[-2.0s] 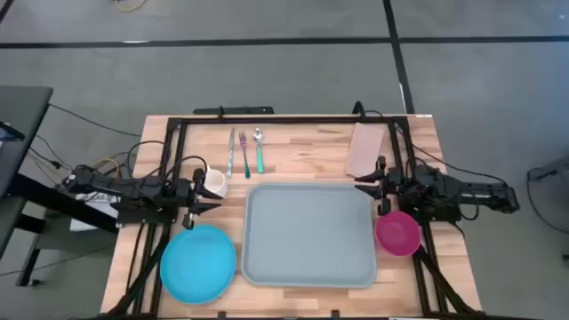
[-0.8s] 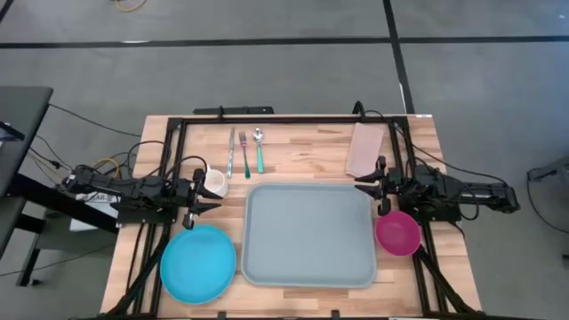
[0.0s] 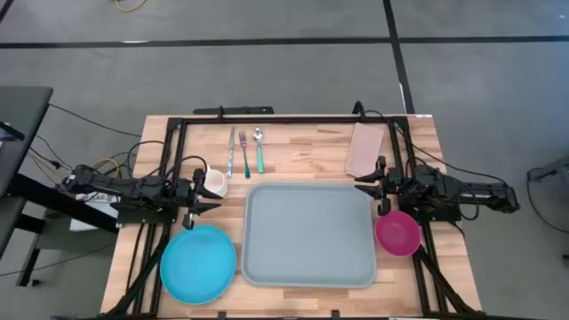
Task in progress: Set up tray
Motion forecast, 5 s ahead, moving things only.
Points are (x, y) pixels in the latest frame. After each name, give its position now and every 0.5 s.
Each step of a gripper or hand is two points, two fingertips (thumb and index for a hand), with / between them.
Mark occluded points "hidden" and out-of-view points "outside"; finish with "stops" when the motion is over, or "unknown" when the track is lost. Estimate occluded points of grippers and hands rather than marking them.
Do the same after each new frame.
robot's left gripper: (223, 199)/(222, 205) (223, 199)/(222, 205) (223, 199)/(222, 205) (223, 199)/(222, 205) (223, 199)/(222, 205) (223, 199)/(222, 205) (223, 199)/(222, 205) (223, 199)/(222, 205) (223, 199)/(222, 205) (222, 187)/(222, 192) (205, 164)/(205, 170)

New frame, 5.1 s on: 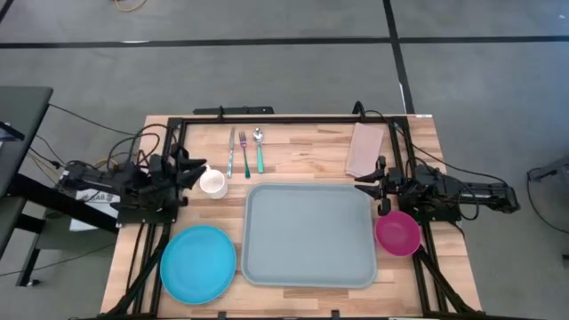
robot's left gripper: (208, 161)/(209, 166) (227, 138)/(231, 143) (231, 131)/(235, 136) (237, 137)/(240, 143) (236, 136)/(240, 142) (236, 138)/(240, 144) (237, 154)/(239, 160) (222, 169)/(225, 174) (222, 182)/(225, 187) (221, 183)/(225, 190) (217, 184)/(222, 190)
robot's right gripper: (354, 186)/(354, 180) (354, 186)/(354, 180) (354, 186)/(354, 180) (354, 186)/(354, 180) (357, 183)/(356, 177) (367, 174)/(366, 168) (379, 169)/(378, 163) (379, 166)/(378, 161) stops

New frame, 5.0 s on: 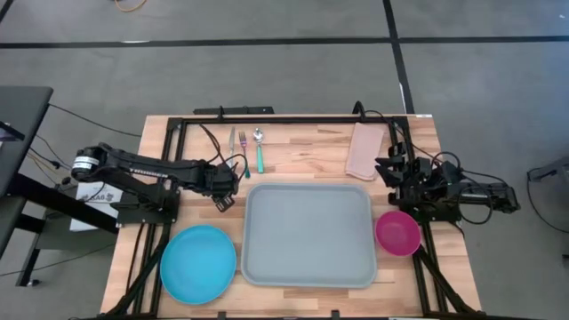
robot's left gripper: (217, 184)/(222, 190) (231, 186)/(232, 186) (248, 203)/(248, 204) (258, 210)/(258, 211) (259, 209)/(258, 211) (260, 202)/(259, 208) (261, 192)/(261, 198) (241, 182)/(242, 189) (197, 191)/(199, 197) (207, 217)/(208, 222) (210, 220)/(211, 225)
robot's right gripper: (376, 165)/(376, 160) (376, 165)/(376, 160) (375, 166)/(375, 160) (375, 166)/(375, 160) (375, 166)/(375, 160) (372, 167)/(372, 162) (376, 182)/(374, 176) (368, 195)/(366, 189) (334, 195)/(332, 189) (298, 193)/(297, 187) (295, 194)/(294, 189)

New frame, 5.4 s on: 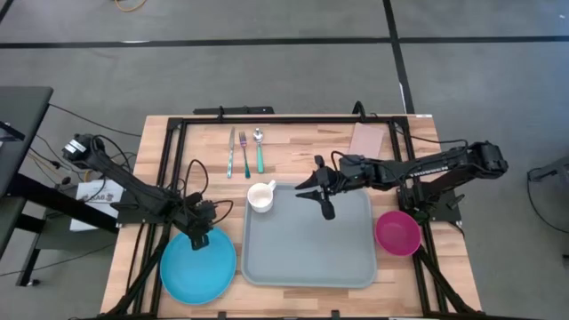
blue plate: (198, 264) (208, 267) (219, 269) (237, 264) (280, 252) (298, 246) (300, 243) (299, 242) stops
grey tray: (309, 235) (314, 234) stops
robot's left gripper: (212, 223)/(213, 229) (208, 224)/(209, 229) (218, 232)/(218, 232) (233, 223)/(233, 223) (277, 212)/(277, 212) (301, 207)/(301, 207) (299, 201)/(299, 206) (285, 204)/(284, 210) (251, 233)/(251, 233) (253, 238)/(253, 238) (261, 236)/(261, 236)
robot's right gripper: (296, 196)/(295, 190) (296, 196)/(295, 190) (296, 196)/(295, 190) (295, 195)/(295, 189) (305, 178)/(306, 172) (323, 177)/(325, 171) (324, 178)/(326, 173) (324, 178)/(326, 173) (324, 178)/(326, 173) (321, 180)/(323, 175) (320, 173)/(323, 168)

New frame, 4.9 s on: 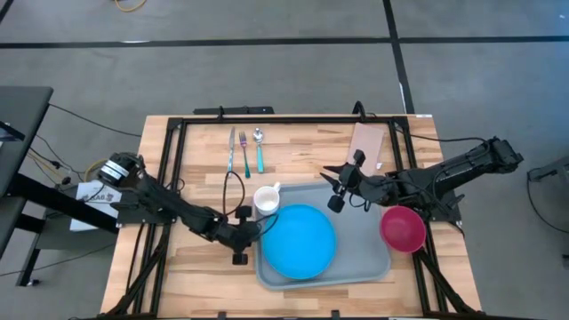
white cup: (267, 200) (258, 198) (249, 196) (242, 195) stops
blue plate: (298, 241) (288, 240) (277, 240) (269, 239) stops
grey tray: (320, 235) (309, 234) (298, 234) (290, 234) stops
pink bowl: (403, 229) (400, 230) (397, 231) (395, 231) (395, 231) (395, 231) (395, 231) (395, 231) (394, 231) (391, 228) (354, 217)
robot's left gripper: (260, 237)/(260, 237) (260, 236)/(260, 236) (241, 230)/(241, 230) (229, 217)/(229, 217) (221, 185)/(221, 185) (216, 178)/(216, 178) stops
robot's right gripper: (320, 173)/(323, 168) (320, 173)/(323, 168) (320, 173)/(323, 168) (317, 181)/(319, 176) (318, 193)/(319, 186) (345, 220)/(349, 214) (361, 234)/(369, 227) (369, 239)/(379, 233) (370, 242)/(379, 236) (373, 238)/(378, 235) (349, 231)/(349, 231)

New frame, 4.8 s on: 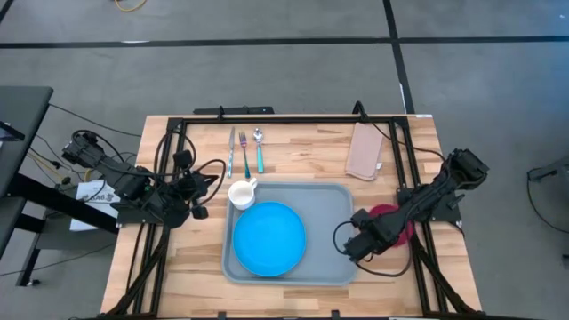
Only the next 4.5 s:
pink bowl: (389, 226) (301, 203) (272, 225) (273, 228) (273, 228) (275, 232) (270, 235) stops
human hand: outside outside outside outside outside outside outside outside (428, 30)/(426, 36) (320, 12)/(318, 18)
robot's left gripper: (218, 176)/(218, 176) (220, 176)/(220, 176) (220, 183)/(220, 183) (220, 183)/(220, 183) stops
robot's right gripper: (368, 239)/(369, 239) (295, 229)/(295, 228) (282, 250)/(282, 249) (283, 246)/(282, 246) (286, 249)/(284, 246) (287, 257)/(284, 253) (278, 261)/(274, 258) (276, 260)/(273, 257) (297, 234)/(295, 229) (322, 187)/(323, 182)

